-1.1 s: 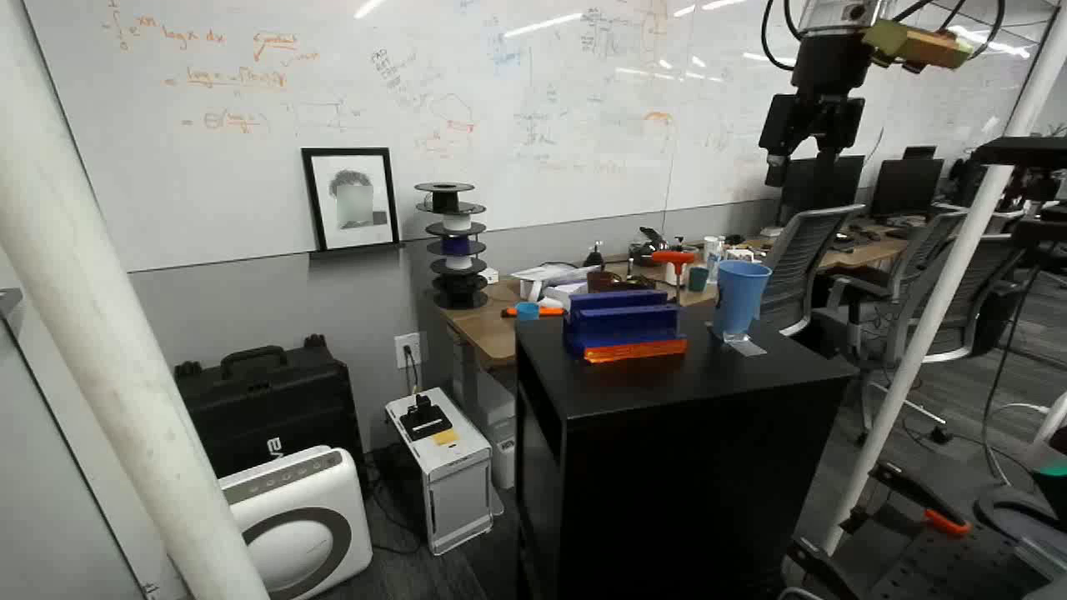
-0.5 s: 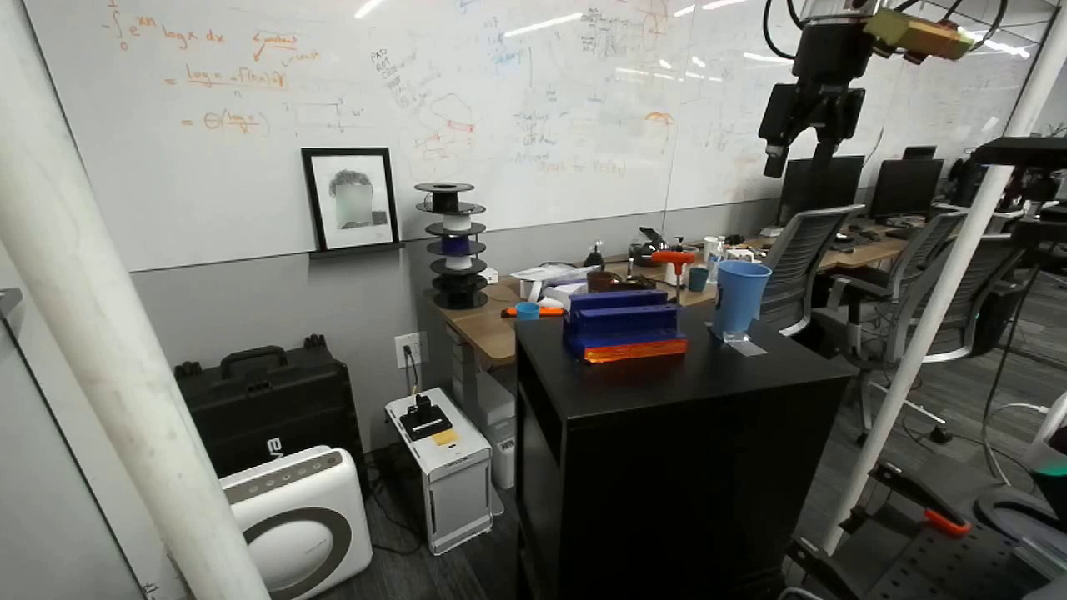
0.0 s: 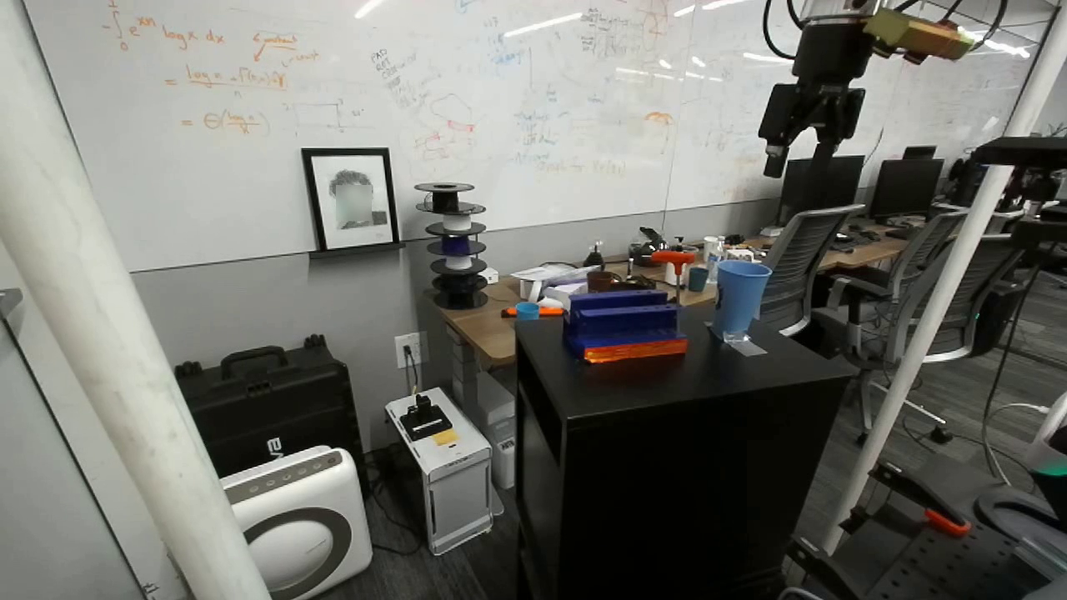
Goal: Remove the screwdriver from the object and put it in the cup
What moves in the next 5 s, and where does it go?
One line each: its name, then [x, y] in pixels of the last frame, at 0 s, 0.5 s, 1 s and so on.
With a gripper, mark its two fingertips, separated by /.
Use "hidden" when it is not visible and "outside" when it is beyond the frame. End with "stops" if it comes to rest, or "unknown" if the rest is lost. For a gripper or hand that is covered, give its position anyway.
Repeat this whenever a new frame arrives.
orange T-handle screwdriver: [675, 277] [675, 277] [675, 277] [675, 277] [675, 277] [675, 277] [674, 277] [672, 264] [674, 242] [703, 242] [733, 242]
gripper: [816, 175]/[774, 179] [815, 175]/[773, 179] [748, 188]/[704, 190] [685, 240]/[643, 240] [685, 257]/[643, 258] [695, 258]/[653, 262] [687, 273]/[668, 276] [680, 267]/[670, 268] [682, 229]/[673, 230] [731, 183]/[721, 185] [765, 203]/[754, 204]

